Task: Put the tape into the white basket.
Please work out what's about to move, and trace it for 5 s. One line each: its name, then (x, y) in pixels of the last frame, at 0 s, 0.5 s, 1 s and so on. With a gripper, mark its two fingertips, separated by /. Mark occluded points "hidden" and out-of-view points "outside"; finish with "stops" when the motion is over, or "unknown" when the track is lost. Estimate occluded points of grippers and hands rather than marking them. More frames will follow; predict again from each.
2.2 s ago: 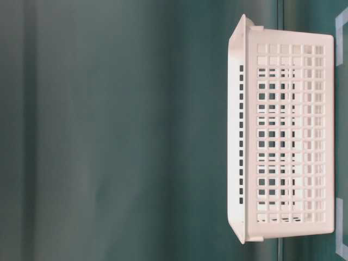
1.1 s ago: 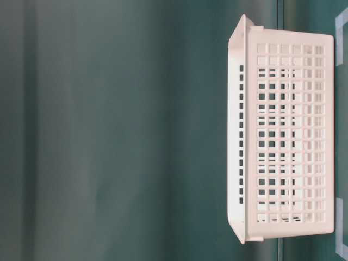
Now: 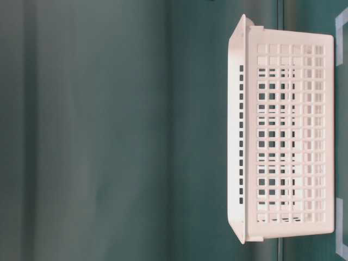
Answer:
teal tape roll: hidden hidden hidden hidden hidden hidden hidden hidden hidden (345, 15) (267, 17)

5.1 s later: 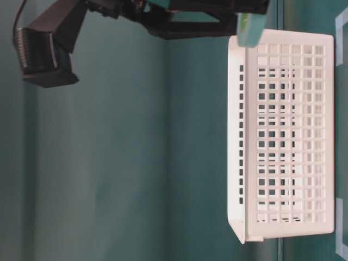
teal tape roll: (252, 17) (230, 31) (213, 45) (204, 59) (210, 70) (216, 73) (292, 68) (306, 67) stops
black robot gripper: (266, 9)/(258, 26) (245, 26)/(236, 40) (227, 44)/(219, 52) (215, 62)/(210, 63) (220, 75)/(217, 73) (225, 79)/(223, 76) (221, 79)/(223, 74) (174, 72)/(178, 67) (118, 63)/(123, 58) (129, 31)/(126, 42) outside

